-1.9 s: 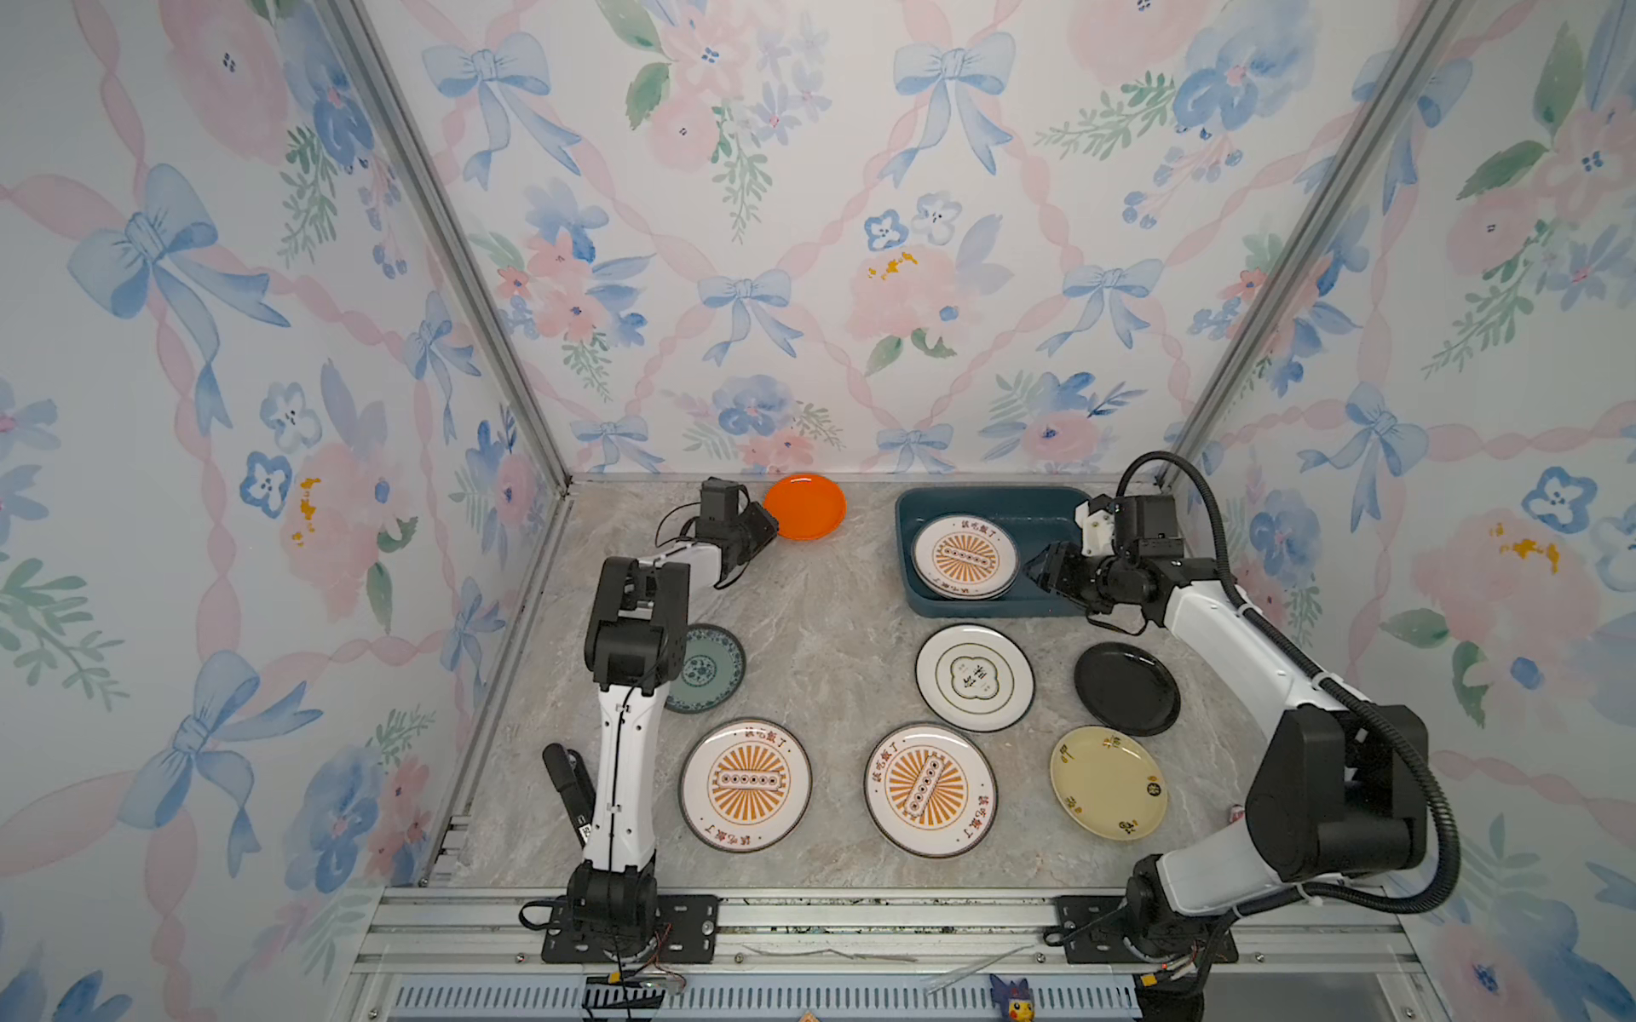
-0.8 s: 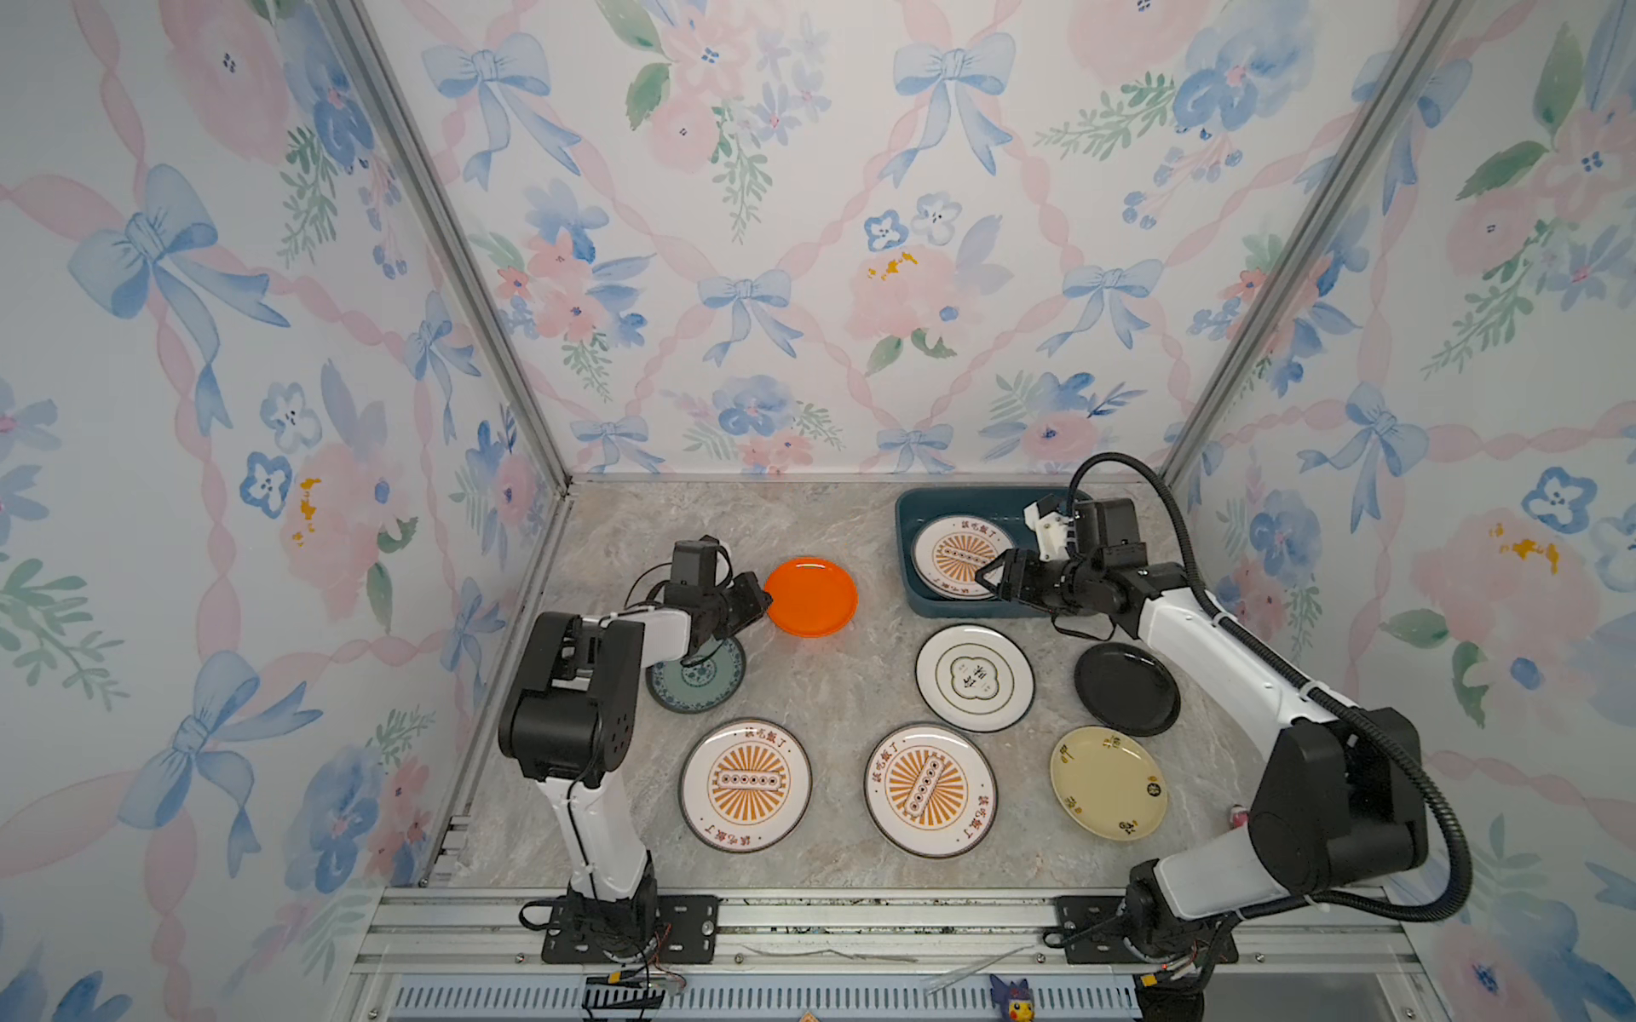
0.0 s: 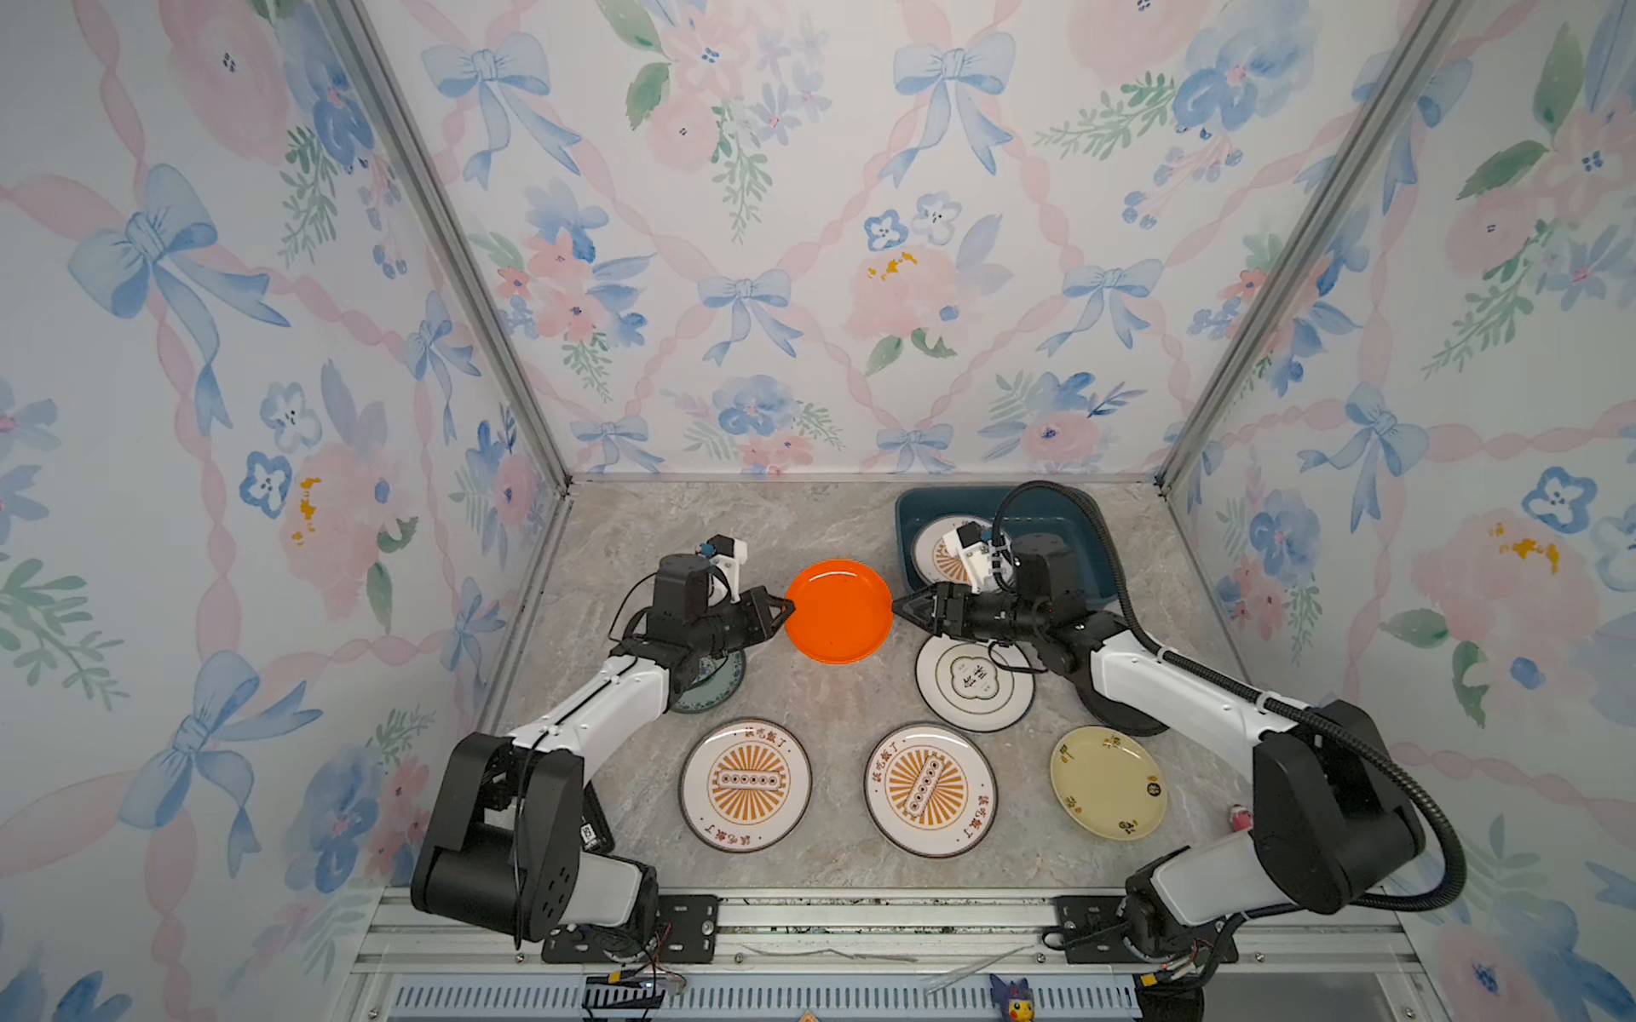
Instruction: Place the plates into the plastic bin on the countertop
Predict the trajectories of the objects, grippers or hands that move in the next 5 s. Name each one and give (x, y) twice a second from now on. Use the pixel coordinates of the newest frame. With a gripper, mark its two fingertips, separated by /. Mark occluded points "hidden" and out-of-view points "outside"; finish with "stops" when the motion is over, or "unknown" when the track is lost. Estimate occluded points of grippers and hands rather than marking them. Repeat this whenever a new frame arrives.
orange plate: (838, 611) (846, 613) (849, 613) (917, 582) (989, 558) (1066, 562) (1086, 560) (1074, 563) (1064, 566) stops
robot's left gripper: (790, 607)/(793, 606) (798, 608)/(801, 607) (801, 609)/(803, 608) (792, 612)/(811, 607) (731, 630)/(762, 618) (670, 663)/(702, 643) (660, 673)/(690, 651) stops
robot's right gripper: (893, 607)/(912, 612) (868, 615)/(884, 620) (870, 619)/(874, 620) (885, 615)/(885, 615) (1032, 559)/(1033, 559) (1093, 563)/(1094, 564) (1106, 568)/(1107, 568) (1090, 571)/(1094, 574) (1083, 575)/(1102, 585) (1089, 573)/(1113, 583) (1088, 542)/(1116, 550)

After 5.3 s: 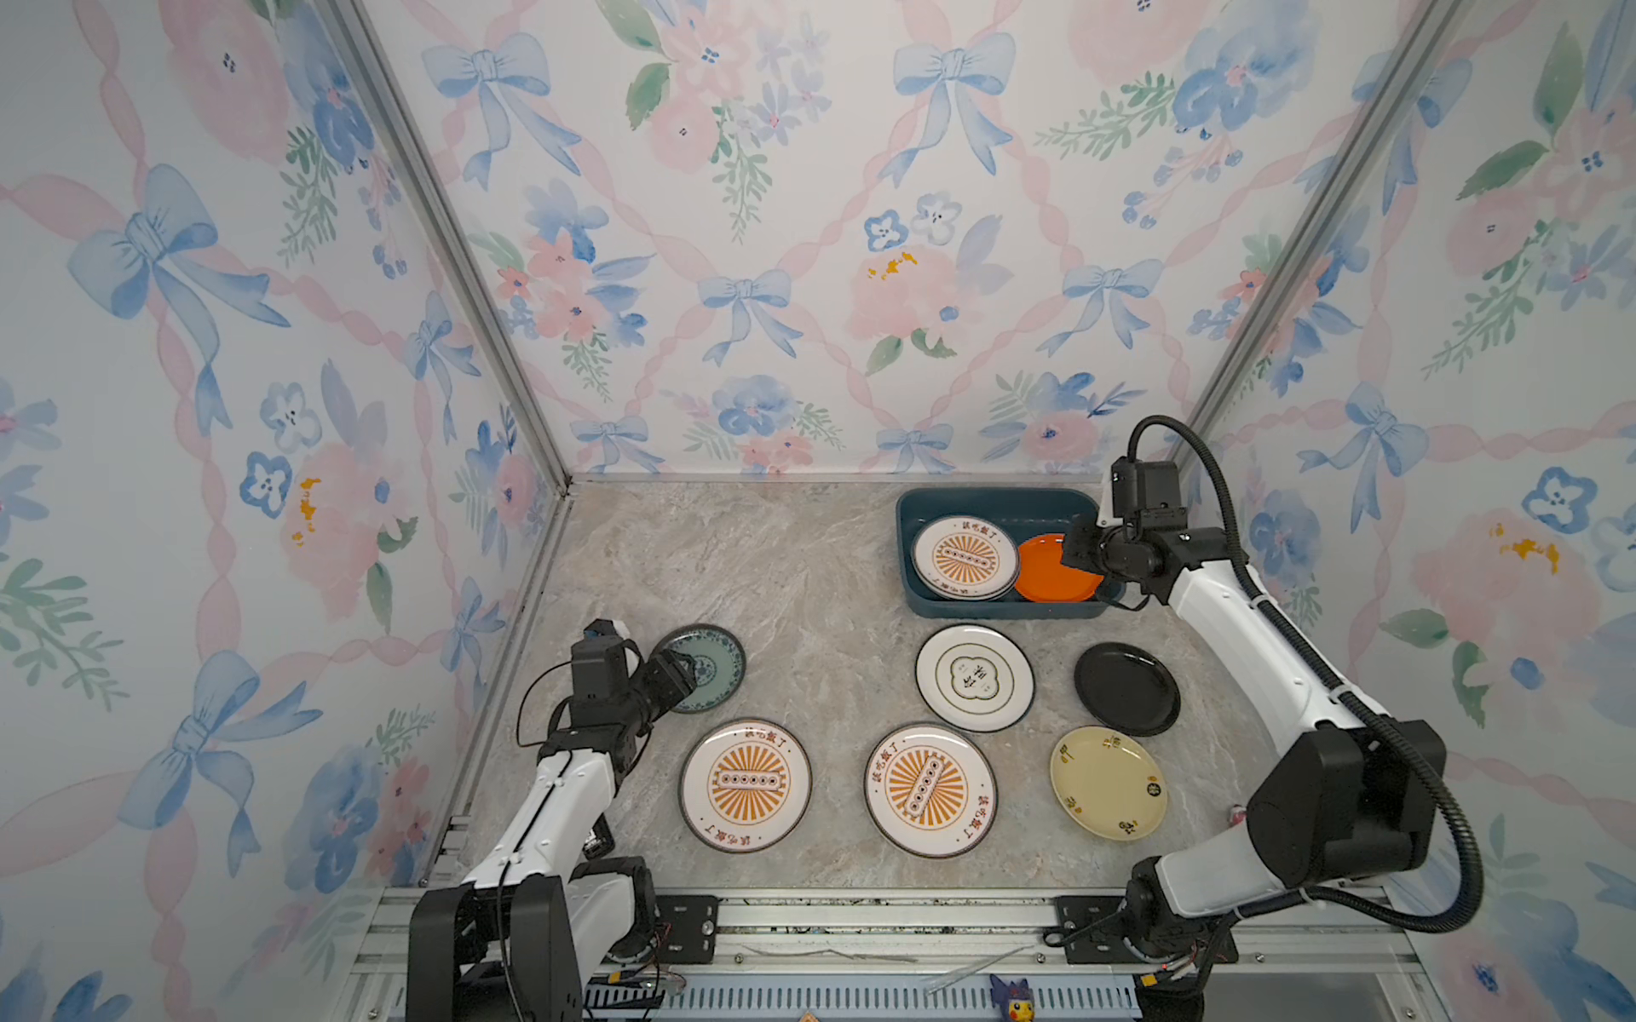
green plate with blue pattern: (698, 667) (698, 667) (699, 667) (704, 665) (712, 662) (734, 650) (755, 638) (775, 629) (790, 633) stops
robot's left gripper: (661, 684)/(692, 660) (661, 708)/(691, 683) (662, 716)/(691, 689) (668, 709)/(687, 691) (675, 703)/(680, 698) (683, 688)/(685, 686) (700, 656)/(702, 653) (732, 645)/(734, 644) (746, 644)/(748, 643) stops
robot's right gripper: (1065, 541)/(1095, 549) (1049, 573)/(1080, 579) (1045, 579)/(1075, 586) (1041, 582)/(1072, 588) (1028, 588)/(1058, 594) (981, 600)/(1008, 605) (902, 619)/(928, 622) (851, 630)/(873, 637) (831, 625)/(848, 634) (827, 630)/(834, 635) (826, 632)/(831, 635)

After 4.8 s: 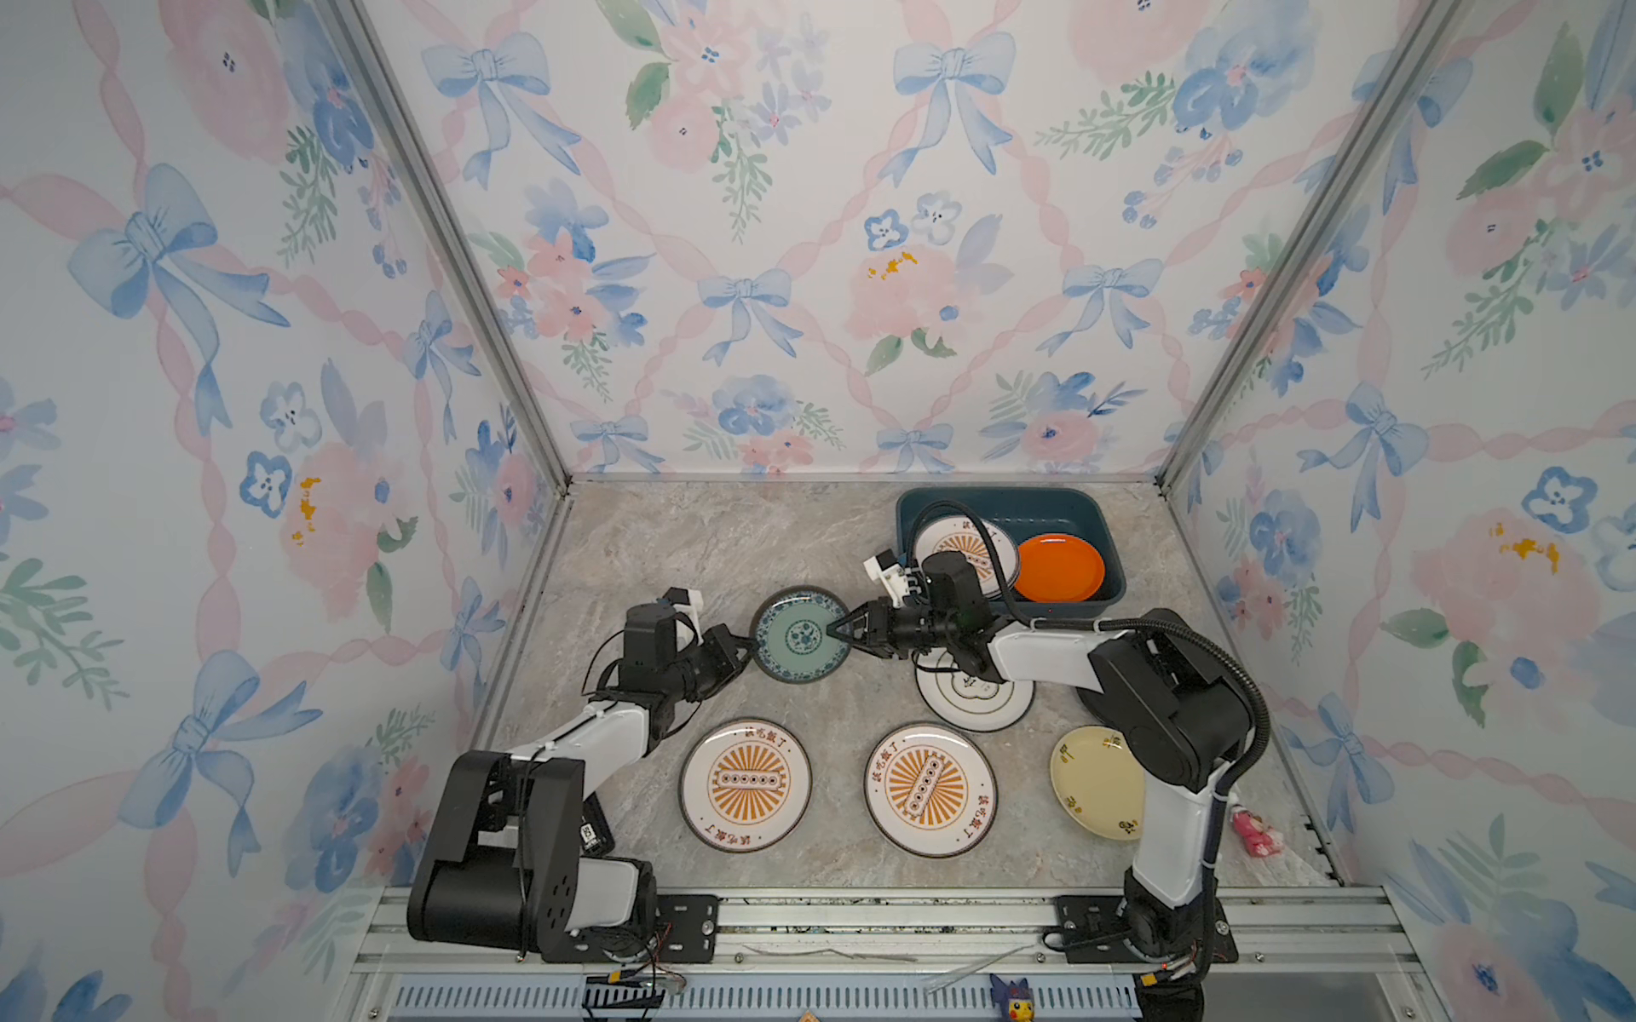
green plate with blue pattern: (800, 634) (807, 632) (825, 628) (997, 547) (1096, 555) (1081, 562) (1074, 570) (1063, 572) stops
robot's left gripper: (755, 646)/(757, 644) (760, 643)/(761, 641) (757, 644)/(771, 632) (757, 648)/(780, 630) (761, 651)/(784, 634) (762, 654)/(785, 637) (762, 653)/(785, 636) (762, 654)/(786, 637) (762, 654)/(786, 637) (767, 653)/(791, 637) (865, 653)/(895, 652)
robot's right gripper: (826, 631)/(832, 635) (823, 634)/(826, 636) (840, 632)/(841, 632) (1022, 553)/(1023, 553) (1115, 560)/(1116, 560) (1097, 567)/(1098, 567) (1091, 575)/(1092, 575) (1083, 573)/(1099, 586) (1097, 567)/(1123, 581) (1046, 538)/(1073, 547) (1031, 572)/(1060, 581)

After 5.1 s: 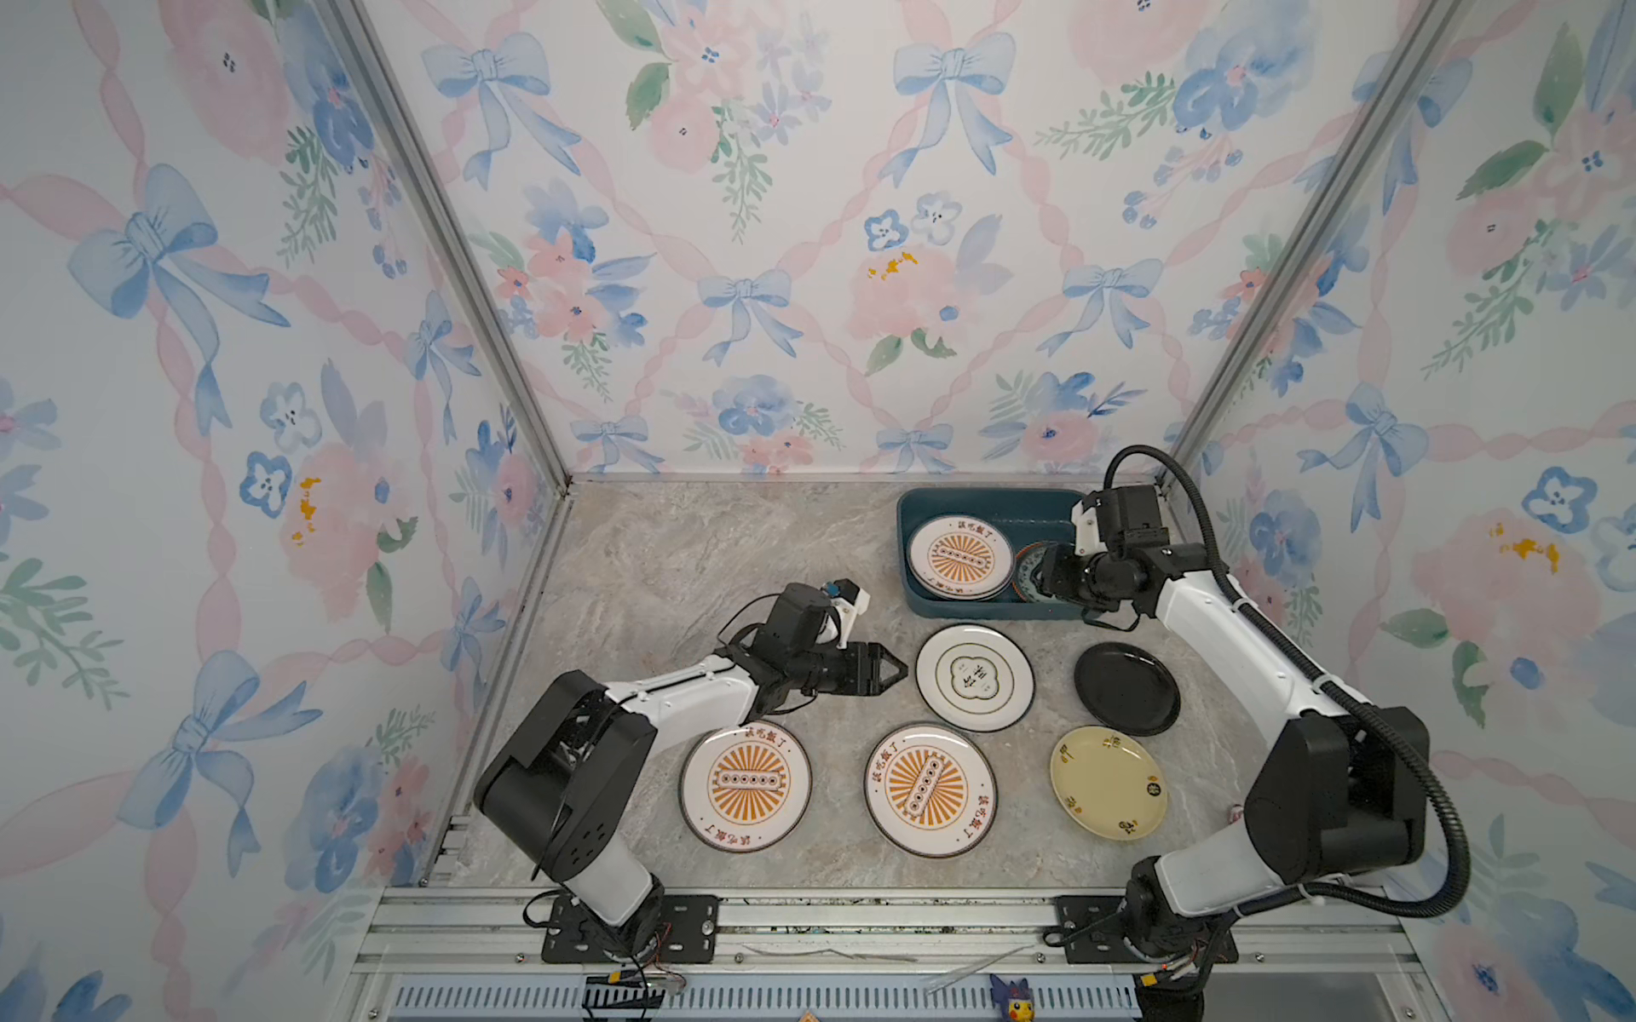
white plate with dark outline: (974, 677) (974, 677) (974, 677) (980, 679) (992, 692) (989, 683) (983, 668) (971, 650) (956, 630) (956, 590) (975, 542)
robot's left gripper: (876, 671)/(906, 671) (893, 694)/(924, 693) (906, 678)/(930, 675) (924, 672)/(929, 671) (941, 671)/(944, 670) (952, 670)/(955, 670) (935, 641)/(937, 641) (911, 625)/(913, 625) (903, 611)/(905, 611) (889, 610)/(902, 607) (840, 614)/(885, 615)
robot's right gripper: (1032, 576)/(1061, 585) (1032, 588)/(1061, 596) (1033, 593)/(1061, 603) (1033, 598)/(1061, 608) (1043, 605)/(1071, 616) (1038, 619)/(1070, 637) (1029, 630)/(1058, 646) (1004, 640)/(1018, 650) (984, 642)/(988, 645) (979, 603)/(980, 603) (1015, 549)/(1015, 549)

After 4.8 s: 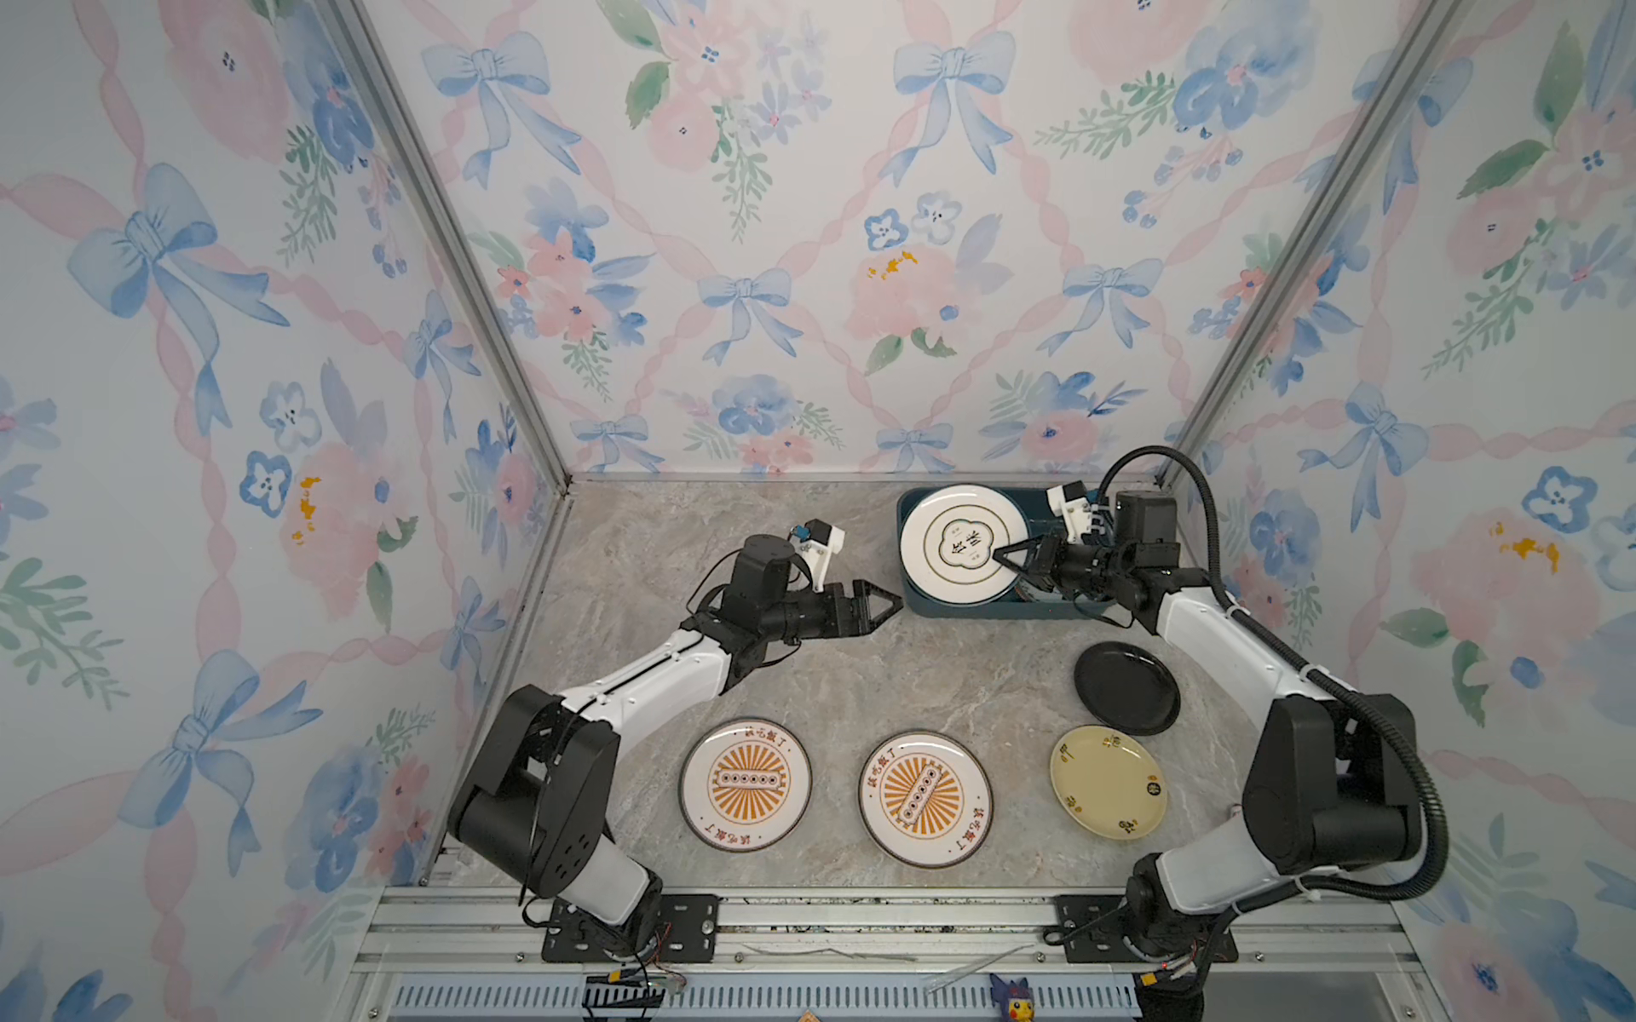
white plate with orange sunburst: (925, 797) (925, 797) (925, 797) (925, 797) (925, 797) (925, 797) (925, 797) (925, 797) (930, 799) (936, 787) (927, 734)
robot's left gripper: (863, 609)/(901, 604) (815, 655)/(863, 657) (816, 678)/(858, 680) (832, 702)/(873, 708) (843, 724)/(879, 733) (847, 733)/(879, 743) (858, 744)/(880, 753) (870, 755)/(883, 761) (880, 761)/(885, 763) (897, 742)/(900, 743) (883, 692)/(885, 692)
robot's right gripper: (996, 555)/(996, 555) (1016, 550)/(1017, 550) (1004, 561)/(1004, 562) (998, 555)/(1010, 571) (1001, 556)/(1018, 573) (983, 566)/(1002, 581) (981, 571)/(1005, 582) (1015, 555)/(1041, 566) (1047, 583)/(1074, 596) (1034, 620)/(1059, 633) (999, 657)/(1019, 666)

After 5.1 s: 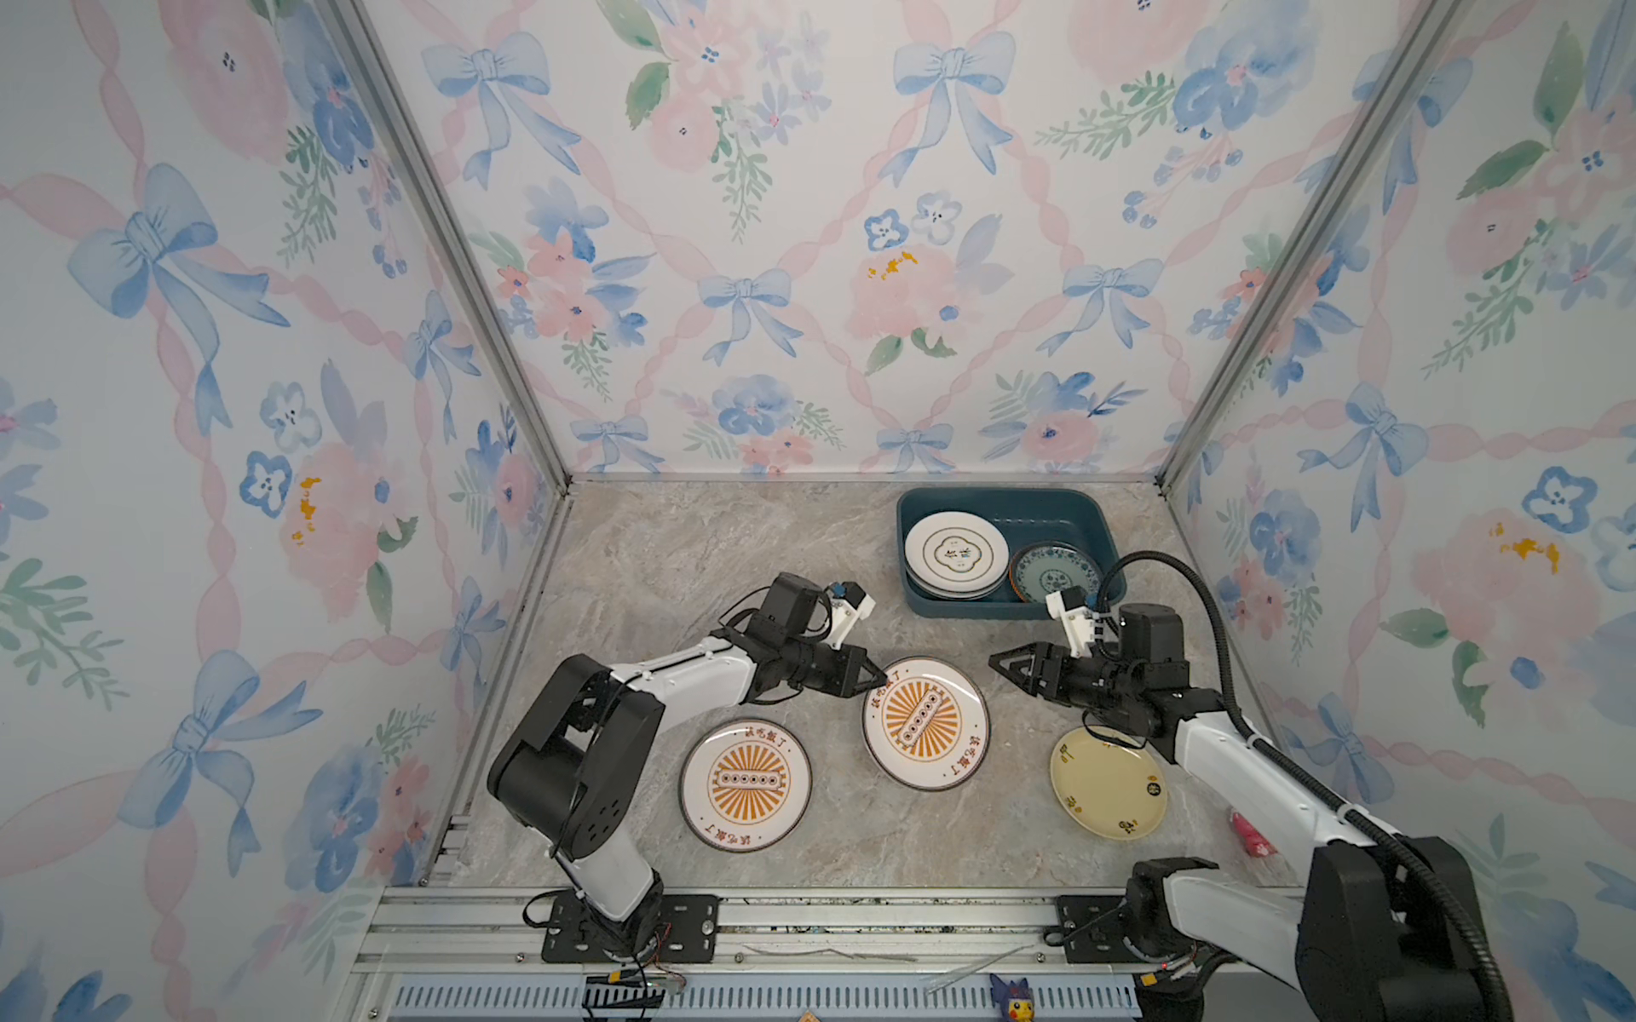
white plate with orange sunburst: (925, 723) (918, 677) (925, 649) (923, 633) (938, 586) (987, 529) (978, 539) (972, 544) (970, 546) (967, 547) (956, 549)
robot's left gripper: (883, 680)/(885, 681) (870, 641)/(872, 641) (876, 613)/(878, 613) (874, 607)/(876, 607) (849, 602)/(889, 608) (829, 629)/(871, 636) (839, 644)/(881, 653) (837, 648)/(880, 653) (841, 652)/(884, 658) (878, 678)/(923, 690) (949, 705)/(994, 723)
robot's right gripper: (991, 661)/(1009, 668) (971, 653)/(984, 657) (957, 659)/(962, 660) (954, 653)/(954, 653) (972, 589)/(973, 589) (1014, 539)/(1014, 540) (999, 553)/(1000, 553) (991, 553)/(996, 560) (987, 551)/(1001, 568) (999, 561)/(1022, 574) (1015, 555)/(1041, 566)

